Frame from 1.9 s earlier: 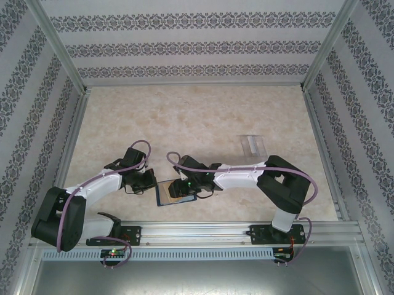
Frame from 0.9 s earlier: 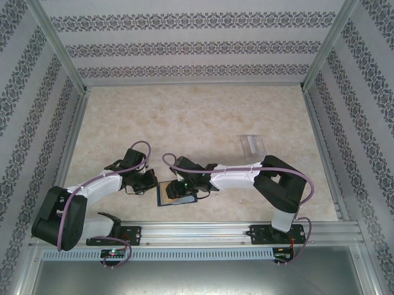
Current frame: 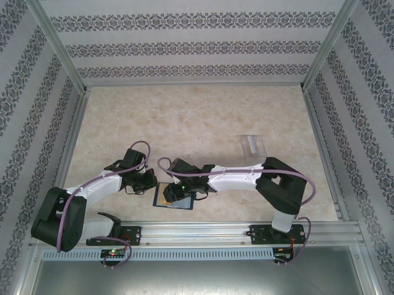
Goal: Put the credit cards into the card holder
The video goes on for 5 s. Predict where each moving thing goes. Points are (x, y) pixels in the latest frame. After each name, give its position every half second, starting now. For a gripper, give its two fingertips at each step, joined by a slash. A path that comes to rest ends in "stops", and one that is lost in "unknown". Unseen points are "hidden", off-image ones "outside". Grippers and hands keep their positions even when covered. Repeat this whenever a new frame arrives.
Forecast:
dark blue card holder: (174, 196) (171, 193) (170, 192) (170, 192) (171, 189) (170, 189) (169, 189) (170, 189) (171, 189) stops
robot's left gripper: (156, 184)/(157, 184) (156, 180)/(156, 180) (150, 174)/(151, 174) (148, 172)/(154, 168) (147, 176)/(154, 171) (145, 180)/(153, 175) (147, 184)/(153, 179) (150, 190)/(155, 186) (151, 192)/(156, 188) (149, 190)/(154, 186) (146, 189)/(153, 185)
robot's right gripper: (167, 197)/(175, 195) (185, 193)/(194, 190) (187, 187)/(193, 180) (191, 199)/(194, 190) (191, 183)/(192, 182) (188, 175)/(191, 173) (186, 171)/(191, 166) (184, 176)/(185, 165) (186, 178)/(184, 168) (184, 175)/(180, 165) (182, 172)/(182, 169)

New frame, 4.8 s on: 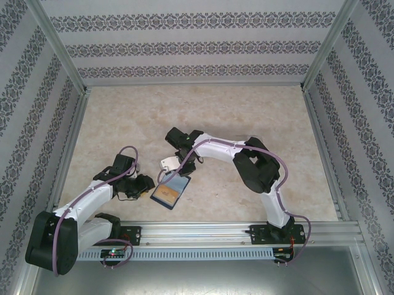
dark blue card holder: (171, 189) (178, 191) (175, 183) (172, 174) (171, 173) (172, 173) (163, 173) stops
orange credit card: (166, 195) (175, 197) (170, 187) (164, 176) (164, 175) (164, 175) hidden hidden hidden hidden hidden
robot's left gripper: (148, 190)/(154, 187) (147, 184)/(155, 179) (152, 182)/(160, 176) (157, 179)/(164, 174) (149, 175)/(159, 170) (154, 177)/(160, 173) (156, 167)/(164, 163) (160, 170)/(167, 165) (161, 169)/(165, 167) stops
robot's right gripper: (182, 173)/(180, 168) (188, 172)/(188, 170) (194, 163)/(195, 163) (191, 165)/(191, 165) (191, 164)/(191, 164) (189, 166)/(189, 166) (172, 168)/(173, 168) (174, 171)/(181, 169) (171, 163)/(179, 163) (170, 167)/(179, 168) (170, 166)/(179, 166)

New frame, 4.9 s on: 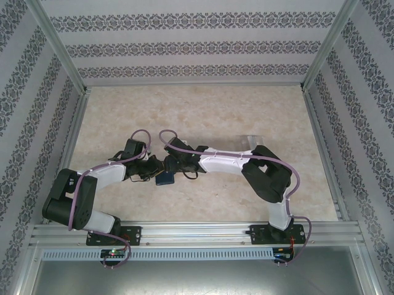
robot's right gripper: (169, 165)/(178, 165) (172, 166)/(179, 166) (173, 165)/(179, 165) (173, 166)/(179, 166) (172, 167)/(180, 167) (170, 167)/(178, 167) (172, 167)/(177, 167) (174, 169)/(178, 169) (177, 170)/(182, 170) (180, 169)/(182, 169) (176, 170)/(184, 169)

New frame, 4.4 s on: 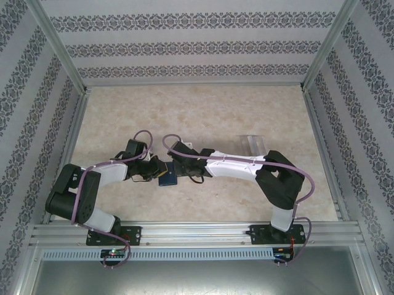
robot's left gripper: (166, 171)/(168, 170) (166, 171)/(168, 170) (166, 171)/(168, 170) (166, 171)/(168, 170) (166, 172)/(167, 171) (166, 172)/(167, 171) (166, 172)/(167, 171) (166, 172)/(167, 171) (160, 173)/(163, 171) (157, 176)/(160, 175) (159, 176)/(161, 174)
robot's right gripper: (179, 168)/(182, 168) (177, 170)/(184, 169) (176, 171)/(182, 170) (177, 170)/(181, 170) (177, 169)/(181, 169) (177, 169)/(177, 169) (173, 169)/(173, 169) (172, 172)/(173, 172) stops

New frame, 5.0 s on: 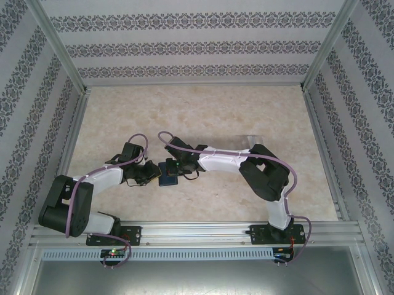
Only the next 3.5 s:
robot's left gripper: (159, 176)/(161, 174) (159, 176)/(161, 174) (157, 175)/(161, 173) (141, 155)/(155, 149) (118, 153)/(139, 147) (116, 150)/(139, 152) (114, 144)/(136, 144) (116, 140)/(137, 140)
robot's right gripper: (170, 172)/(170, 172) (170, 172)/(170, 172) (170, 170)/(170, 170) (182, 140)/(204, 135) (252, 138)/(278, 137) (264, 152)/(287, 155) (261, 137)/(282, 139) (257, 133)/(278, 135)

